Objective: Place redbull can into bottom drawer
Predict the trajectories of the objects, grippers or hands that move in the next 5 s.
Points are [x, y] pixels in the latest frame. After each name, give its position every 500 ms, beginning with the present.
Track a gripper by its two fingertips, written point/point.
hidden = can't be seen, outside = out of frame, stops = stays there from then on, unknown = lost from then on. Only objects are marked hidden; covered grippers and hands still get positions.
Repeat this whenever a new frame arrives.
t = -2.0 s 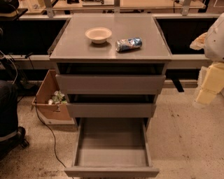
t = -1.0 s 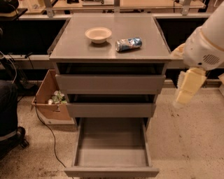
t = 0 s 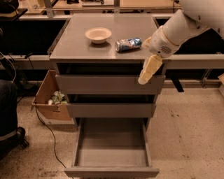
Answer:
blue and silver Red Bull can: [129, 44] [129, 44] [129, 44] [129, 44] [129, 44] [129, 44] [129, 44] [128, 45] [127, 45] [130, 45] [134, 42]
robot gripper with yellow fingers: [141, 82]/[142, 45] [141, 78]/[142, 42] [138, 67]/[142, 30] [133, 59]/[139, 26] [128, 51]/[137, 22] [122, 50]/[133, 25] [118, 51]/[130, 28] [119, 52]/[128, 35] [121, 51]/[126, 39] [124, 49]/[129, 38] [128, 46]/[132, 36]

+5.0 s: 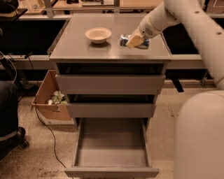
blue and silver Red Bull can: [134, 42] [140, 51] [141, 60] [140, 73] [138, 93] [136, 108] [134, 114] [129, 117] [124, 119] [121, 121] [119, 125]
robot gripper with yellow fingers: [128, 46]/[132, 36] [133, 57]/[137, 43] [135, 66]/[138, 52] [133, 79]/[136, 65] [131, 99]/[134, 85] [130, 114]/[132, 100] [128, 120]/[130, 107] [124, 123]/[126, 110] [120, 124]/[122, 112] [117, 126]/[119, 114] [116, 130]/[118, 119]

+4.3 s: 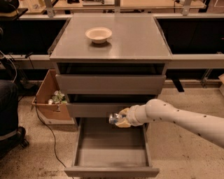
blue and silver Red Bull can: [121, 119] [120, 123] [118, 127] [119, 131] [123, 133] [126, 135] [127, 136] [127, 137] stops
robot gripper with yellow fingers: [117, 124]/[119, 113] [116, 128]/[118, 117] [115, 132]/[117, 121] [116, 135]/[118, 125] [120, 137]/[123, 127] [123, 138]/[126, 129] [124, 140]/[127, 130] [124, 141]/[127, 132] [124, 141]/[127, 132] [122, 145]/[129, 129] [122, 149]/[130, 127]

